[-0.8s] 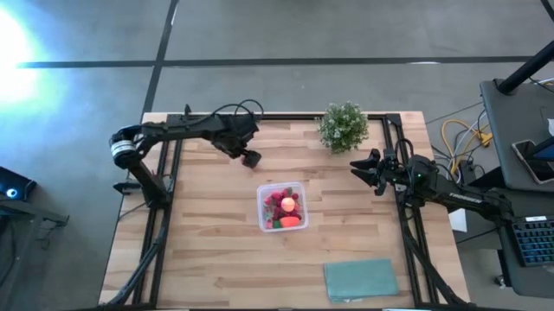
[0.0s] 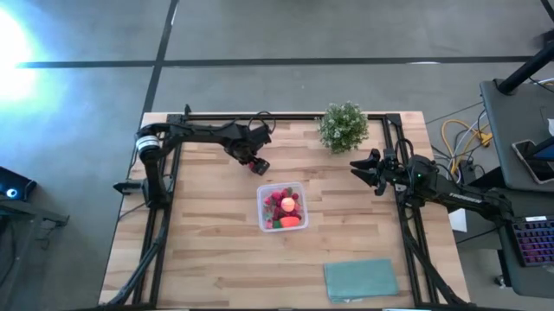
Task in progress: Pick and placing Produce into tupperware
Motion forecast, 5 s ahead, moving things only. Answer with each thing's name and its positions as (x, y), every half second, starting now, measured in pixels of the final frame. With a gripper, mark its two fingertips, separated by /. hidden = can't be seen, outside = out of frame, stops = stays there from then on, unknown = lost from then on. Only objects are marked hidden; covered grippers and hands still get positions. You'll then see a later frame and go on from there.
red toy strawberry: (252, 164) (253, 164) (259, 176) (267, 191) (274, 206) (274, 206) (274, 206) (274, 206) (274, 206) (274, 206) hidden
robot's left gripper: (250, 159)/(260, 166) (255, 158)/(261, 163) (260, 159)/(264, 163) (274, 192)/(275, 201) (248, 148)/(258, 158) (239, 138)/(249, 147) (239, 143)/(248, 152) (244, 144)/(252, 151) (243, 144)/(250, 150) (250, 147)/(254, 151) (274, 188)/(276, 195)

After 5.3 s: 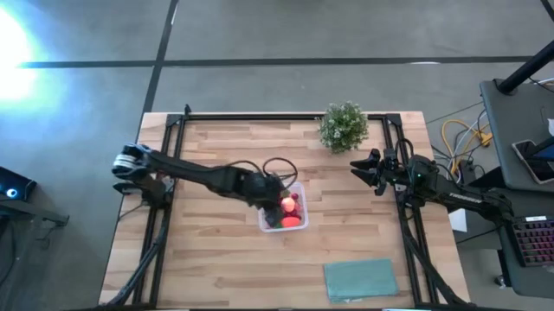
robot's left gripper: (278, 199)/(282, 206) (286, 191)/(290, 198) (264, 182)/(263, 191) (265, 226)/(259, 235) (215, 194)/(208, 203) (197, 193)/(189, 202) (199, 198)/(192, 206) (210, 200)/(205, 209) (214, 202)/(209, 211) stops

